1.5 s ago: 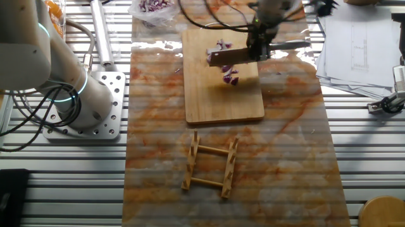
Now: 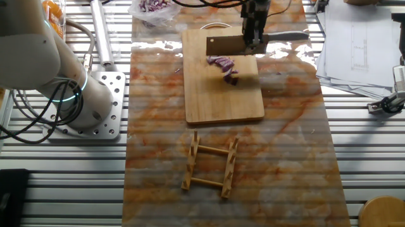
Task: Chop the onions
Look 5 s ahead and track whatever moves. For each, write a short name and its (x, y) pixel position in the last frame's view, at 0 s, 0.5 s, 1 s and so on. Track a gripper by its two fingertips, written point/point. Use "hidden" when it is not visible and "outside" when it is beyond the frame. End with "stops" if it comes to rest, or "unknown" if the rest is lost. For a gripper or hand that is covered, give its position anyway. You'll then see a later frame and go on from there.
steel cleaver: (250, 43) (246, 62) (240, 85) (241, 89) (242, 94) (235, 109) (230, 122) (228, 128) (228, 133) (228, 137) (227, 140)
gripper: (248, 52)/(248, 52) (242, 71)/(242, 72) (237, 96)/(237, 96) (239, 95)/(239, 96) (239, 97)/(239, 98) (230, 116)/(230, 116) (227, 128)/(227, 128) (225, 134)/(225, 135) (224, 138)/(224, 138) (222, 142)/(222, 142) (221, 144)/(221, 145)

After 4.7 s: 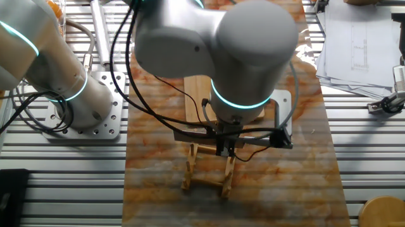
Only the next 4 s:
gripper: (222, 143)/(222, 144) (221, 144)/(221, 145) (223, 147)/(223, 147) (222, 148)/(222, 148) (221, 147)/(221, 150) (222, 145)/(221, 152) (226, 135)/(226, 142) (246, 120)/(246, 124) (266, 91)/(266, 91)

